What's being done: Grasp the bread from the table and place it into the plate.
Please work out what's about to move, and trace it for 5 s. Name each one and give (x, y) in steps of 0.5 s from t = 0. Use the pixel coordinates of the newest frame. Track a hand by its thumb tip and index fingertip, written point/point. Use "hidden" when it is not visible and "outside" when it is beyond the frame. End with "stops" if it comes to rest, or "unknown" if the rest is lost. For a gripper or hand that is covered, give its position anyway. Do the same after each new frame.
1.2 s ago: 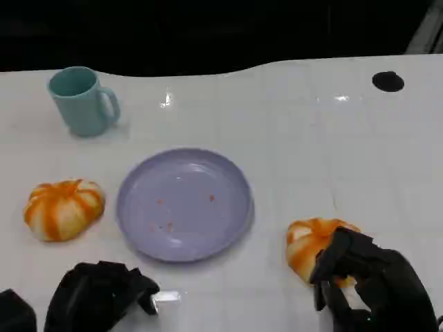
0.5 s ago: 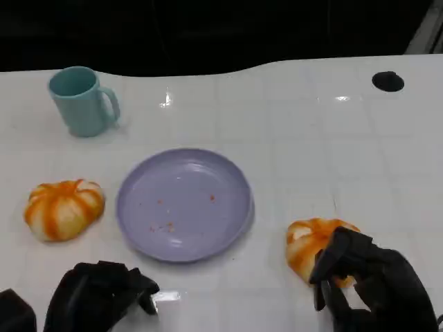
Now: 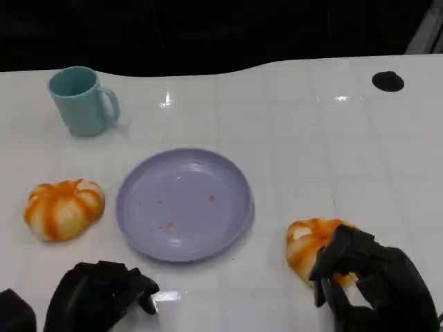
orange-striped round bread: (326, 253) (326, 253) (326, 253) (326, 253) (326, 253) (321, 248) (314, 239) (314, 234) (267, 209) (222, 194) (200, 198)
left robot hand: (154, 313)/(159, 288) (156, 314)/(160, 288) (158, 313)/(163, 288) (159, 312)/(164, 288) (160, 311)/(165, 287) (160, 312)/(165, 287) (159, 314)/(164, 289) (159, 317)/(163, 293) (159, 317)/(164, 293) (161, 317)/(166, 292) (162, 316)/(168, 291)
right robot hand: (324, 280)/(310, 279) (317, 278)/(293, 249) (333, 279)/(296, 211) (340, 289)/(299, 215) (339, 295)/(300, 226) (325, 284)/(293, 228) (310, 267)/(287, 225) (309, 265)/(291, 226) (267, 242)/(251, 199) (223, 226)/(206, 184) (212, 222)/(193, 175)

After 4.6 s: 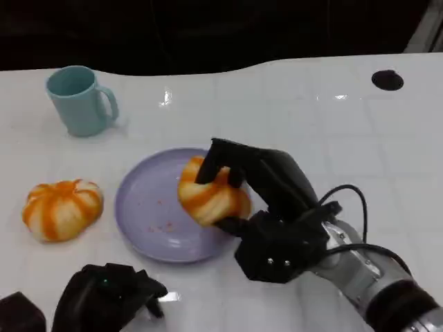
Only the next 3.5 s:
orange-striped round bread: (213, 192) (196, 199) (180, 207) (163, 215) stops
right robot hand: (215, 223)/(197, 182) (211, 222)/(192, 173) (207, 220)/(187, 165) (204, 218)/(183, 156) (254, 228)/(236, 202) (297, 249)/(283, 244) (325, 277)/(313, 274) (326, 273)/(315, 270)

